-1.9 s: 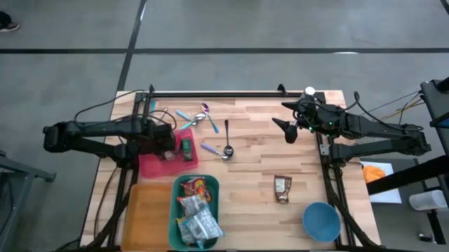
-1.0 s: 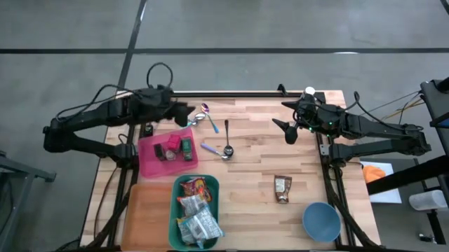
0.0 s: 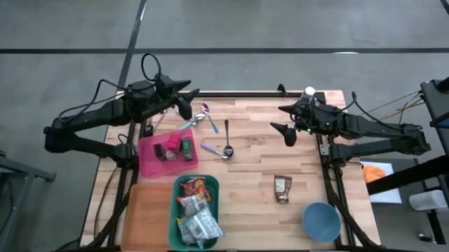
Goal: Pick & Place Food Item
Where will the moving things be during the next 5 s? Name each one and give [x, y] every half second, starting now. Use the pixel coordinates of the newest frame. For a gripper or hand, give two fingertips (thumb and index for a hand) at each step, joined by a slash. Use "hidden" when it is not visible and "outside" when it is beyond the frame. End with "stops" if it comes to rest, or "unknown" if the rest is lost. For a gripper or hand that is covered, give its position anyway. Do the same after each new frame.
robot's left gripper: [191, 81]/[199, 89] [191, 85]/[198, 94] [191, 86]/[198, 94] [191, 86]/[198, 95] [191, 86]/[198, 95] [190, 86]/[198, 95] [190, 86]/[198, 95] [190, 88]/[198, 97] stops
robot's right gripper: [270, 123]/[278, 109] [275, 120]/[283, 107] [281, 114]/[292, 101] [286, 109]/[300, 98] [287, 101]/[301, 93] [298, 91]/[315, 88] [299, 84]/[315, 84] [296, 84]/[312, 87] [291, 80]/[307, 83] [291, 85]/[303, 75] [298, 89]/[306, 75]

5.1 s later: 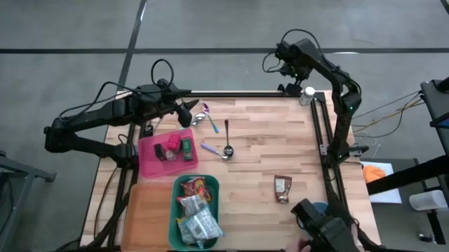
human hand: [309, 247]/[354, 225] [311, 247]/[351, 226] [312, 248]/[348, 227] [313, 248]/[344, 228] [310, 249]/[340, 228] stops
robot's right gripper: [299, 91]/[306, 77] [305, 100]/[311, 87] [308, 100]/[312, 86] [306, 104]/[311, 90] [300, 105]/[304, 91] [299, 102]/[303, 88] [303, 100]/[307, 86] [305, 105]/[309, 92] stops

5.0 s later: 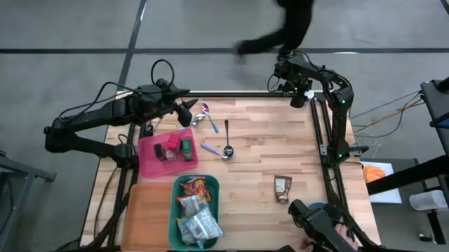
small bottle with white cap: [306, 97] [305, 98] [296, 100] [285, 109] [275, 116] [264, 124] [254, 130] [246, 135] [243, 138] stops
human hand: [311, 242]/[339, 225] [311, 245]/[345, 232] outside outside outside outside outside outside outside outside outside
robot's right gripper: [306, 102]/[309, 95] [304, 101]/[307, 94] [292, 104]/[298, 99] [282, 116]/[286, 109] [273, 121]/[277, 114] [262, 127]/[266, 121] [253, 136]/[256, 130] [245, 139]/[248, 133] [241, 141]/[245, 134] [240, 142]/[246, 133] [235, 139]/[242, 128]

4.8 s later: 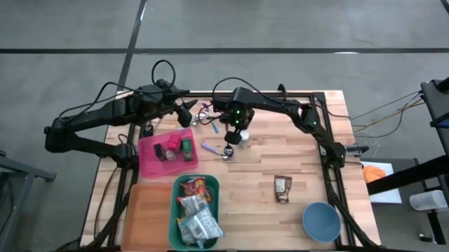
robot's left gripper: [190, 91]/[197, 100] [190, 91]/[197, 100] [190, 91]/[197, 100] [190, 91]/[197, 100] [190, 91]/[197, 100] [190, 91]/[197, 100] [190, 91]/[197, 100] [190, 91]/[197, 100] [197, 100]/[202, 109] [219, 112]/[221, 123] [238, 121]/[239, 131]
robot's right gripper: [237, 143]/[243, 132] [232, 128]/[238, 116] [246, 115]/[254, 103] [267, 115]/[273, 103] [274, 116]/[280, 105] stops

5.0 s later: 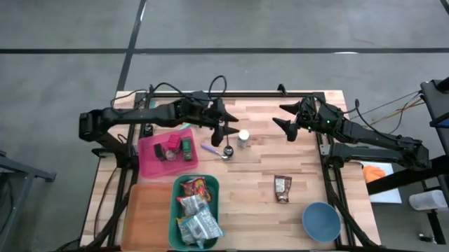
small bottle with white cap: [243, 139] [243, 139] [243, 139] [243, 139] [243, 139] [243, 139] [244, 139] [245, 140] [245, 140] [244, 136] [226, 120]
robot's left gripper: [238, 121]/[239, 131] [241, 119]/[242, 132] [240, 117]/[244, 132] [245, 124]/[249, 140] [245, 128]/[251, 142] [243, 129]/[250, 142] [243, 131]/[250, 141] [245, 133]/[249, 139] [245, 133]/[249, 139] [245, 130]/[249, 136] [228, 115]/[234, 121]

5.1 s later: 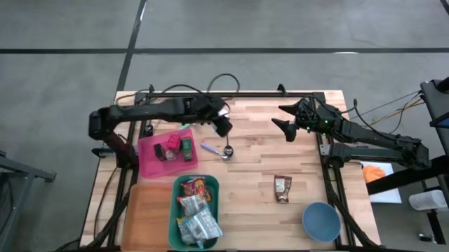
small bottle with white cap: [222, 117] [193, 119] [182, 138] [178, 152] [178, 157] stops
robot's left gripper: [222, 111]/[228, 117] [189, 109]/[197, 113] [181, 133]/[189, 137] [176, 146]/[183, 151] [177, 151]/[184, 156] [175, 151]/[185, 158] [175, 148]/[187, 156] [179, 139]/[189, 149] [185, 128]/[195, 136] [188, 123]/[198, 132] [197, 115]/[204, 128]

